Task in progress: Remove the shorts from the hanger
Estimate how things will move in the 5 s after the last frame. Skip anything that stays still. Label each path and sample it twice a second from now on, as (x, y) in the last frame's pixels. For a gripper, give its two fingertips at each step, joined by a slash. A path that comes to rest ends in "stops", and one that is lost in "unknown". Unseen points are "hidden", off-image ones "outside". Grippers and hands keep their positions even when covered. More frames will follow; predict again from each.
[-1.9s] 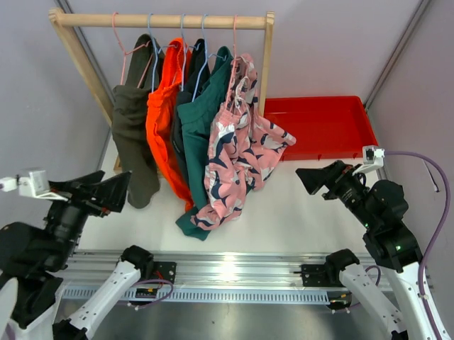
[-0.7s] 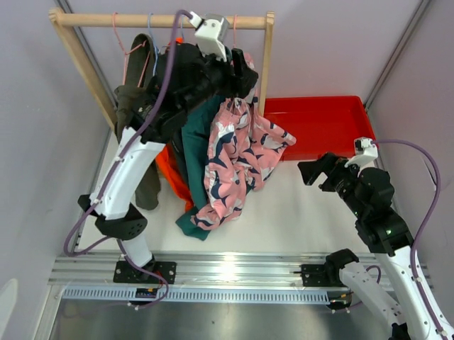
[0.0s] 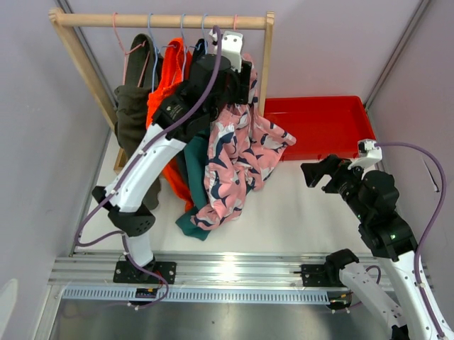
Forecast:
pink patterned shorts: (240, 152) (237, 148) (227, 135) (220, 183) (222, 203) (223, 200) (233, 193) (263, 184) (271, 181) (278, 190) (272, 195)
pink wire hanger: (233, 69) (233, 64) (217, 58) (225, 136) (223, 163) (207, 154) (213, 164) (226, 162) (242, 155) (252, 146) (258, 144)
teal green shorts: (206, 145) (206, 145) (211, 147) stops
robot's left gripper: (227, 80)/(245, 83) (232, 82)/(232, 82) (215, 67)/(215, 67) (208, 163)/(208, 163) (219, 171)/(219, 171) (205, 160)/(205, 160) (201, 168)/(201, 168) (211, 183)/(211, 183) (217, 179)/(217, 179) (224, 180)/(224, 180) (230, 178)/(230, 178)
robot's right gripper: (303, 164)/(326, 166) (303, 165)/(326, 168) (303, 165)/(326, 167) (300, 161)/(322, 159) (302, 152)/(323, 139) (296, 154)/(316, 141) (290, 134)/(290, 134) (345, 113)/(345, 113) (343, 126)/(343, 126) (351, 131)/(351, 131) (349, 135)/(349, 135)

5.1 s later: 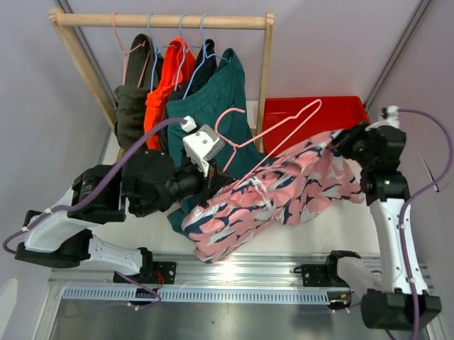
pink patterned shorts: (270, 195) (266, 178) (330, 99) (313, 119) (313, 112) stops
pink wire hanger: (258, 144) (244, 78) (198, 78) (237, 86) (230, 146) (247, 85) (211, 121) (225, 84) (244, 55) (246, 61) (243, 66)
robot's left gripper: (231, 176)/(231, 176) (225, 103)/(225, 103) (190, 118)/(190, 118) (233, 116)/(233, 116) (224, 163)/(224, 163) (237, 97)/(237, 97) (201, 138)/(201, 138) (232, 89)/(232, 89) (249, 61)/(249, 61) (247, 63)/(248, 63) (227, 58)/(247, 61)
robot's right gripper: (332, 134)/(332, 134) (290, 88)/(290, 88) (364, 2)/(364, 2) (291, 97)/(309, 104) (306, 108)/(327, 113) (304, 124)/(326, 129) (302, 126)/(323, 131) (303, 127)/(325, 132) (302, 133)/(324, 137) (297, 138)/(318, 142) (290, 142)/(311, 145)

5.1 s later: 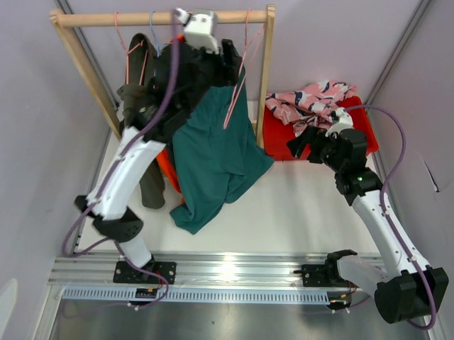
pink wire hanger: (243, 67) (245, 69) (242, 68) (245, 68) (245, 68) (243, 68) (243, 68) (253, 68) stops
teal green shorts: (216, 144) (216, 144) (216, 144) (216, 144) (219, 140) (214, 132) (201, 159) (193, 206) (191, 215) (196, 211) (212, 198)
blue wire hanger: hidden (204, 62) (204, 62) (204, 62) (208, 58) (205, 43) (183, 81) (188, 158) (181, 165) (188, 159) (189, 149)
black shorts: (190, 118) (190, 118) (190, 118) (190, 118) (190, 118) (190, 118) (190, 118) (193, 122) (196, 122) (200, 123) (200, 123)
robot's left gripper: (218, 55)/(240, 58) (170, 51)/(196, 52) (179, 59)/(201, 60) (195, 65)/(207, 67) (208, 67)/(208, 67) (205, 49)/(205, 49) (185, 89)/(185, 89) (183, 170)/(183, 170) (175, 176)/(175, 176) (182, 173)/(182, 173) (182, 170)/(182, 170)
robot's right gripper: (288, 143)/(309, 145) (283, 145)/(305, 147) (284, 145)/(306, 147) (284, 148)/(306, 150) (284, 151)/(305, 153) (282, 152)/(303, 155) (281, 152)/(303, 155) (279, 156)/(298, 149) (274, 171)/(288, 158) (247, 168)/(260, 154) (275, 132)/(275, 132)

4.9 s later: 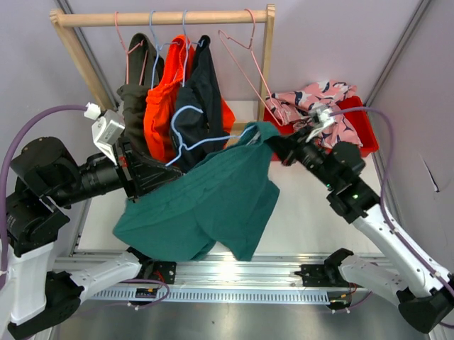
pink patterned shorts: (314, 110) (314, 110) (314, 110) (314, 111) (318, 119) stops
pink wire hanger: (251, 68) (248, 68) (250, 66) (247, 61) (250, 69) (240, 63) (244, 58) (248, 70) (250, 67) (247, 68) (254, 69)
teal green shorts: (207, 200) (256, 181) (259, 193) (305, 126) (313, 106) (308, 112) stops
blue wire hanger: (190, 154) (182, 107) (167, 111) (157, 116) (177, 120) (216, 119) (218, 68) (209, 55) (220, 67) (219, 69) (214, 69)
black shorts: (200, 123) (202, 125) (206, 135) (206, 135) (207, 136) (207, 136) (207, 136) (207, 136) (206, 132) (200, 125) (200, 125)
robot's left gripper: (182, 171)/(182, 171) (187, 159)/(187, 159) (176, 140)/(176, 140) (168, 152)/(168, 152) (189, 150)/(189, 150) (222, 139)/(222, 139) (226, 80)/(226, 80) (214, 59)/(214, 59) (219, 65)/(231, 65) (199, 67)/(220, 69) (172, 66)/(197, 69)
robot's right gripper: (269, 136)/(269, 136) (323, 124)/(323, 124) (278, 149)/(278, 149) (354, 7)/(354, 7) (335, 42)/(358, 51) (328, 95)/(350, 106) (335, 111)/(358, 120) (330, 122)/(352, 130) (329, 124)/(350, 132) (323, 128)/(345, 135) (319, 134)/(341, 140)

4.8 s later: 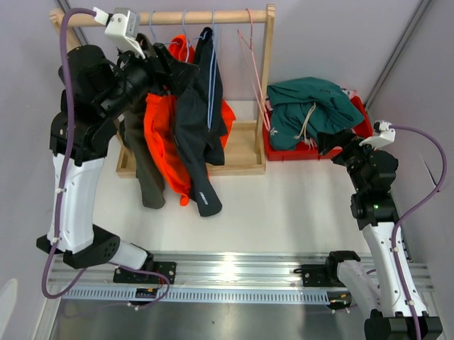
pink wire hanger: (254, 69) (253, 69) (245, 69) (241, 68) (245, 68) (249, 68) (252, 67) (251, 66) (249, 67) stops
black shorts: (200, 125) (201, 125) (197, 121) (185, 125) (170, 174) (169, 212) (178, 218) (181, 220) (182, 220) (216, 208) (204, 224)
blue wire hanger: (187, 57) (187, 57) (183, 51) (170, 52) (165, 107) (174, 154) (186, 166) (189, 169) (187, 168) (199, 161) (190, 153)
robot's left gripper: (172, 63)/(197, 67) (174, 68)/(198, 69) (191, 70)/(191, 70) (176, 56)/(176, 56) (159, 122)/(159, 122) (179, 202)/(179, 202) (182, 189)/(182, 189) (185, 185)/(185, 185) (183, 186)/(183, 186) (185, 189)/(185, 189) (183, 182)/(183, 182)
robot's right gripper: (319, 133)/(341, 139) (320, 135)/(342, 141) (320, 135)/(342, 142) (317, 137)/(339, 143) (315, 139)/(337, 144) (287, 154)/(303, 142) (275, 177)/(284, 159) (246, 178)/(256, 162) (250, 169)/(250, 169) (294, 141)/(294, 141) (260, 165)/(260, 165)

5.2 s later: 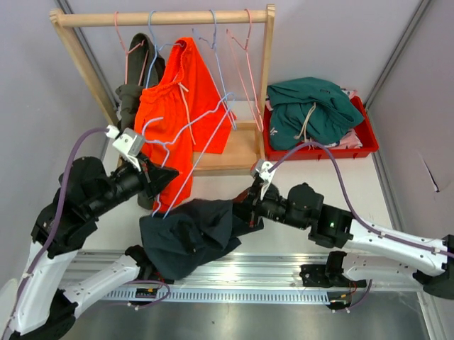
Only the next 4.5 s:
black shorts: (194, 234) (235, 221) (303, 106) stops
blue wire hanger: (184, 149) (162, 145) (166, 156) (175, 140) (191, 101) (201, 63) (198, 67) (199, 69) stops
robot's left gripper: (179, 171)/(179, 171) (161, 168)/(161, 168) (163, 180)/(163, 180) (171, 161)/(171, 161) (194, 102)/(194, 102) (206, 59)/(206, 59) (199, 70)/(207, 70) (165, 50)/(182, 50) (136, 67)/(161, 66) (135, 69)/(160, 68)
robot's right gripper: (224, 203)/(224, 203) (255, 154)/(255, 154) outside (292, 113)/(314, 117) (294, 134)/(316, 137) (286, 150)/(308, 151) (285, 154)/(307, 155) (281, 156)/(303, 156) stops

